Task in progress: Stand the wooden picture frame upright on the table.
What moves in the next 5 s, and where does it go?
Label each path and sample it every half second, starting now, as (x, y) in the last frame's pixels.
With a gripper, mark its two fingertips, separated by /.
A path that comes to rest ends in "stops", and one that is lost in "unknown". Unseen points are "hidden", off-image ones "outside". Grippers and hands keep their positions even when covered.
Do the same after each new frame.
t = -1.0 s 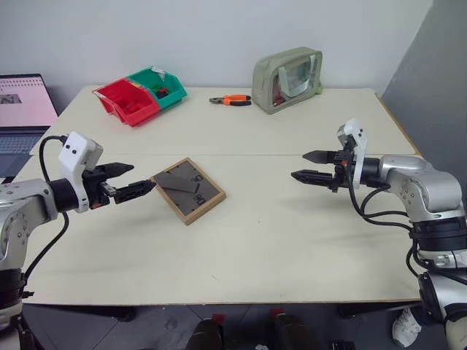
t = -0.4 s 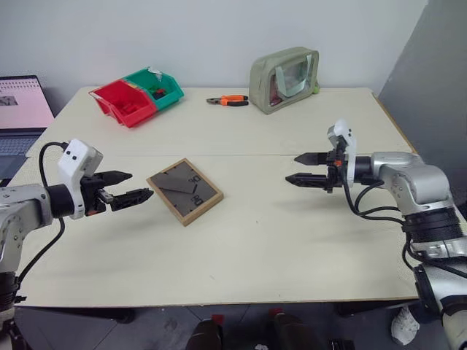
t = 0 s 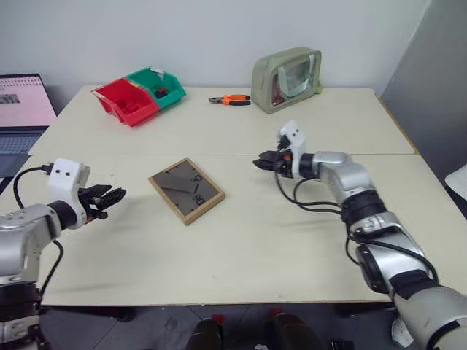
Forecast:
wooden picture frame: (188, 190) (188, 190) (188, 190) (210, 199) (239, 210) (236, 211) (236, 211) (234, 212) (226, 210) (221, 204) (222, 184)
left gripper: (126, 190)/(112, 187) (147, 189)/(143, 188) (163, 192)/(161, 191) (187, 201)/(184, 199) (213, 217)/(210, 215) (206, 218)/(203, 216) (208, 225)/(205, 224) (222, 229)/(213, 236) (228, 227)/(220, 235) (231, 224)/(223, 232) (232, 210)/(225, 216)
right gripper: (252, 162)/(258, 155) (224, 179)/(228, 177) (215, 191)/(218, 190) (233, 206)/(236, 204) (263, 211)/(266, 209) (272, 198)/(275, 197) (263, 203)/(266, 202) (257, 207)/(260, 206) (262, 207)/(265, 205) (272, 203)/(275, 202) (260, 181)/(265, 173)

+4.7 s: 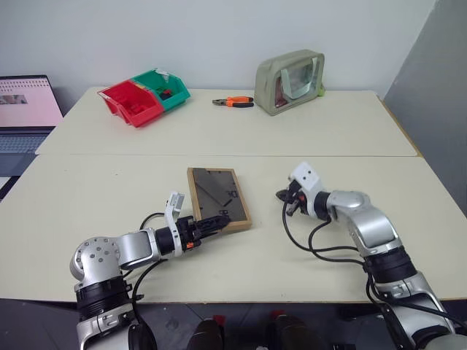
wooden picture frame: (218, 200) (224, 173) (228, 152) (233, 157) (237, 164) (239, 171) (240, 179) (244, 172) (239, 158) (222, 160) (217, 171)
left gripper: (231, 219)/(224, 227) (232, 205)/(226, 208) (231, 193)/(226, 192) (235, 199)/(230, 198) (240, 206)/(234, 206) (242, 209)/(235, 212) (244, 212)/(236, 218) (241, 203)/(232, 207) (215, 199)/(197, 195) (182, 207)/(153, 193) (181, 206)/(152, 190)
right gripper: (275, 194)/(278, 192) (250, 172)/(257, 160) (225, 153)/(236, 133) (241, 168)/(249, 146) (259, 178)/(264, 158) (258, 167)/(262, 167) (256, 155)/(260, 175) (259, 153)/(264, 171) (253, 158)/(258, 161) (229, 181)/(236, 170) (229, 202)/(237, 188)

